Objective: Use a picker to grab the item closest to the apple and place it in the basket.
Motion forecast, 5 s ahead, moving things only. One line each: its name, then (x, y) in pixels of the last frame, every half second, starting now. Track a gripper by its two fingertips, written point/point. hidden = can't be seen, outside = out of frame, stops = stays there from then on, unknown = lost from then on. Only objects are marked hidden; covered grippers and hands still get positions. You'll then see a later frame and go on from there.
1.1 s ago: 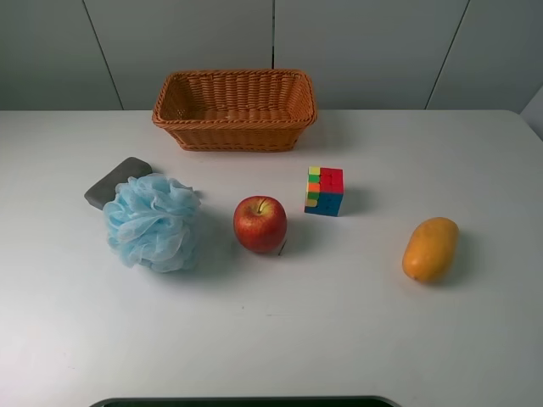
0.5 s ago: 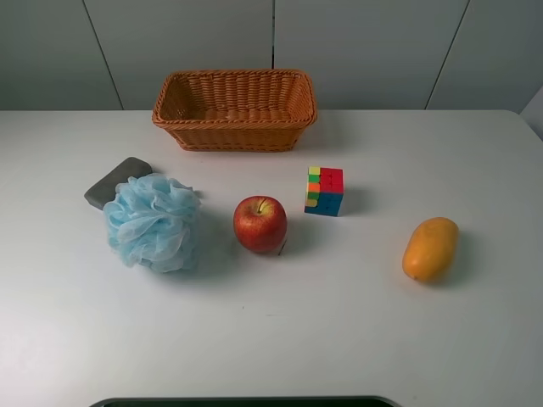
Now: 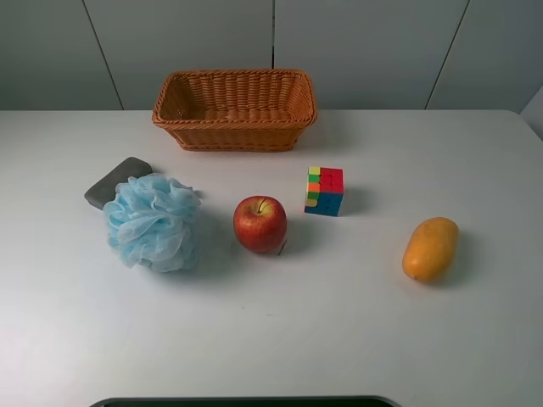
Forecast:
blue bath pouf: (152, 222) (152, 222) (152, 222) (154, 223) (162, 226) (169, 223) (172, 217) (176, 163) (181, 94) (207, 58) (228, 86)
black robot gripper: outside outside outside (108, 201)/(161, 209) (141, 223)/(183, 227) (168, 226)/(185, 227) (172, 216)/(187, 218) (177, 158)/(193, 159) (184, 85)/(199, 85) (209, 50)/(224, 50) (229, 84)/(241, 85)

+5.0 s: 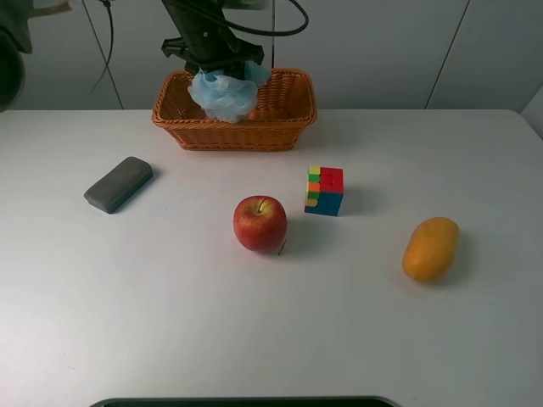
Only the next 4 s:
blue bath pouf: (227, 86) (235, 88) (243, 93) (232, 92) (211, 96) (206, 98) stops
black robot gripper: (228, 83)/(241, 85) (233, 88)/(247, 90) (213, 86)/(255, 91) (183, 35)/(232, 40) (87, 7)/(136, 11) outside outside outside outside

